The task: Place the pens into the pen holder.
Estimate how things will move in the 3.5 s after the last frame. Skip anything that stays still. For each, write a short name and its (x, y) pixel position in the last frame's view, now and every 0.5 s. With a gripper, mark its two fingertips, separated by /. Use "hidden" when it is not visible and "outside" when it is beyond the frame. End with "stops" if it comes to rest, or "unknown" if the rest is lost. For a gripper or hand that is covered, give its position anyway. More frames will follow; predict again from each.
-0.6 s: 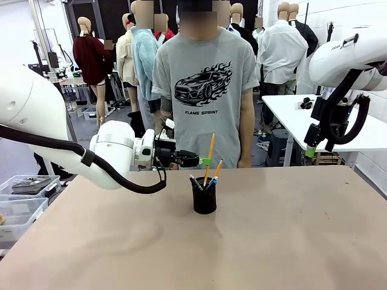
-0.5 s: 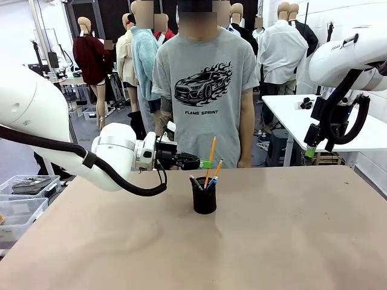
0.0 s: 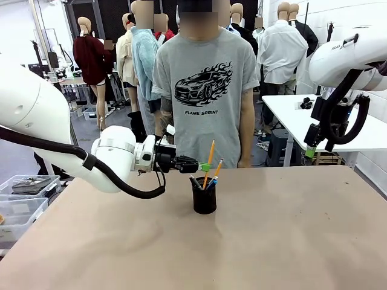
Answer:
orange pencil: (209, 167) (208, 173) (207, 179) stops
robot's left gripper: (210, 168)/(209, 168) (209, 176)/(209, 175) (209, 178)/(208, 177) (208, 176)/(207, 171) (193, 149)/(191, 145) (159, 145)/(155, 142) (121, 163)/(113, 161) (108, 172)/(92, 167)

